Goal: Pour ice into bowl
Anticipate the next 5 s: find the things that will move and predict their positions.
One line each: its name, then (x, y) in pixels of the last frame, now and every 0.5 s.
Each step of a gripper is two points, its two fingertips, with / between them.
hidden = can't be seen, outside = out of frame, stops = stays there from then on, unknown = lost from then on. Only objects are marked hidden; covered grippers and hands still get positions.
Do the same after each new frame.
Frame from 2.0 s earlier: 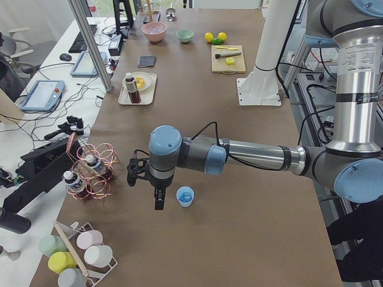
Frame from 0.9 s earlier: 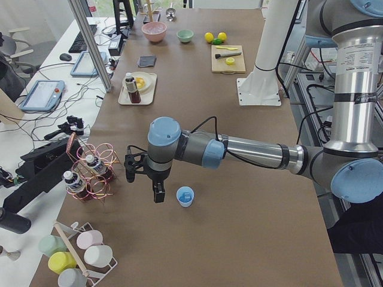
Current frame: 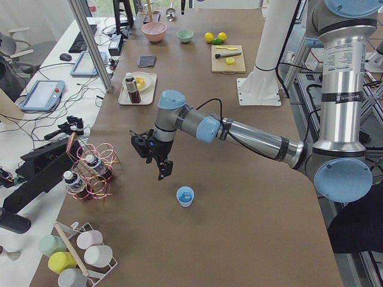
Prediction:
green bowl: (185, 36) (185, 36) (185, 36) (185, 36) (184, 36) (184, 36) (183, 36) (180, 41) (176, 46) (173, 53) (177, 68)
robot's left gripper: (160, 179)/(149, 164) (163, 179)/(148, 168) (172, 175)/(155, 168) (183, 177)/(166, 175) (187, 183)/(169, 182) (190, 182)/(172, 183) (191, 184)/(173, 185) (192, 190)/(175, 192) (193, 194)/(176, 197) (196, 198)/(178, 201) (198, 202)/(181, 205)
robot's right gripper: (183, 18)/(183, 13) (180, 27)/(179, 21) (180, 32)/(179, 26) (182, 34)/(181, 29) (184, 37)/(183, 33) (184, 36)/(184, 35) (183, 35)/(183, 35) (180, 33)/(180, 33) (176, 36)/(176, 36) (174, 48)/(174, 47) (180, 63)/(180, 63)

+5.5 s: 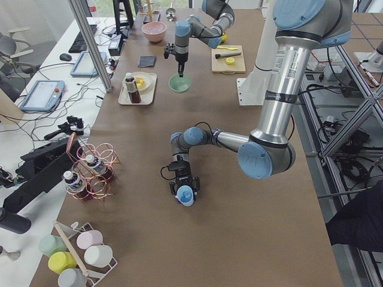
light blue cup: (186, 196) (177, 182) (168, 169) (161, 155) (159, 139) (162, 122) (171, 104) (179, 86) (180, 80) (184, 78) (185, 80)
green bowl: (180, 83) (181, 88) (182, 94) (183, 97) stops
robot's left gripper: (194, 202)/(181, 204) (185, 193)/(172, 195) (175, 177)/(162, 177) (168, 164)/(156, 163) (166, 149)/(154, 147) (171, 123)/(160, 120) (182, 100)/(172, 98) (188, 90)/(178, 86) (185, 87)/(176, 83) (188, 82)/(178, 77) (192, 82)/(183, 78)
robot's right gripper: (181, 78)/(181, 77) (181, 88)/(181, 88) (185, 94)/(185, 93) (179, 88)/(179, 83) (169, 70)/(170, 63) (164, 49)/(164, 44) (166, 28)/(165, 24) (175, 15)/(173, 12) (181, 10)/(180, 6) (183, 8)/(182, 4) (183, 8)/(182, 3)

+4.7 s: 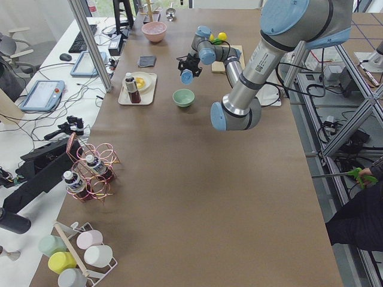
light blue cup: (187, 77) (185, 81) (183, 86) (181, 85) (179, 80) (179, 81) (179, 85) (179, 88) (176, 105) (178, 125) (182, 143)
robot's left gripper: (190, 81)/(181, 77) (192, 83)/(183, 79) (187, 86)/(177, 83) (185, 87)/(175, 84) (182, 79)/(173, 77) (182, 78)/(173, 76) (182, 79)/(174, 77) (183, 88)/(174, 85) (178, 104)/(168, 100) (181, 132)/(170, 128) (190, 158)/(177, 156)
robot's right gripper: (183, 8)/(182, 4) (183, 8)/(182, 3) (182, 8)/(181, 3) (181, 7)/(180, 2) (180, 7)/(180, 2) (180, 7)/(180, 2) (180, 7)/(179, 1) (179, 6)/(179, 1) (177, 6)/(177, 1) (172, 11)/(173, 5) (168, 22)/(171, 16)

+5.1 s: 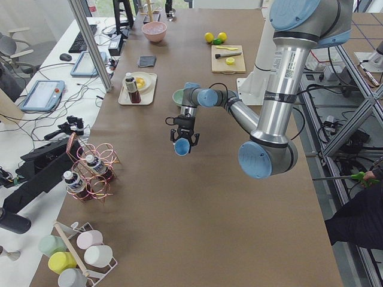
light blue cup: (183, 146) (185, 171) (187, 192) (188, 194) (188, 196) (187, 194) stops
green bowl: (183, 97) (183, 97) (183, 97) (183, 97) (183, 97) (183, 97) (183, 98) (183, 98) (183, 98) (183, 99) (174, 89)
robot's left gripper: (190, 162)/(177, 161) (193, 183)/(180, 183) (196, 200)/(183, 199) (196, 202)/(183, 201) (196, 204)/(183, 204) (196, 200)/(180, 199) (195, 192)/(178, 191) (195, 185)/(179, 184) (194, 173)/(179, 171) (177, 169)/(164, 166) (152, 190)/(143, 180)
robot's right gripper: (168, 25)/(170, 19) (167, 43)/(170, 36) (173, 64)/(176, 56) (182, 81)/(184, 73) (182, 94)/(184, 85) (178, 94)/(180, 85) (176, 93)/(178, 84) (179, 94)/(180, 89) (183, 97)/(184, 91) (185, 98)/(186, 97) (177, 89)/(177, 88)

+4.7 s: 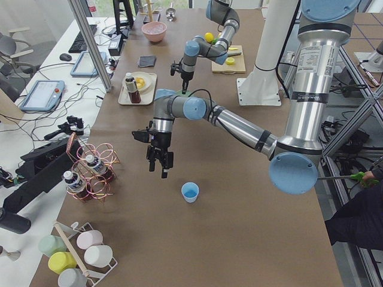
green bowl: (183, 99) (169, 83) (166, 63) (167, 47) (171, 34) (175, 20) (178, 20) (180, 22) (181, 25) (182, 29) (183, 31)
robot's left gripper: (167, 175)/(155, 170) (148, 197)/(140, 185) (147, 198)/(142, 180) (149, 190)/(144, 169) (159, 192)/(156, 170) (158, 189)/(158, 167) (156, 200)/(158, 178) (155, 204)/(157, 181) stops
robot's right gripper: (184, 96)/(184, 96) (172, 83)/(172, 82) (166, 59)/(166, 59) (170, 36)/(170, 36) (172, 24)/(172, 23) (174, 20)/(173, 19) (177, 21)/(177, 21) (178, 22)/(178, 21) (179, 25)/(179, 24) (181, 31)/(180, 31) (180, 31)/(179, 30)

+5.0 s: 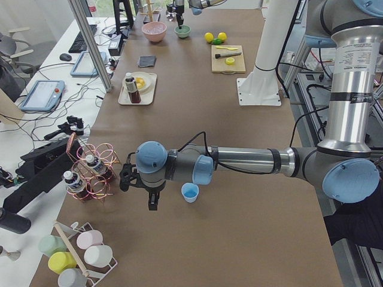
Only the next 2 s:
robot's right gripper: (181, 32)/(179, 30) (176, 23)/(174, 19) (175, 10)/(174, 5) (179, 5)/(179, 0) (181, 6)/(182, 1)

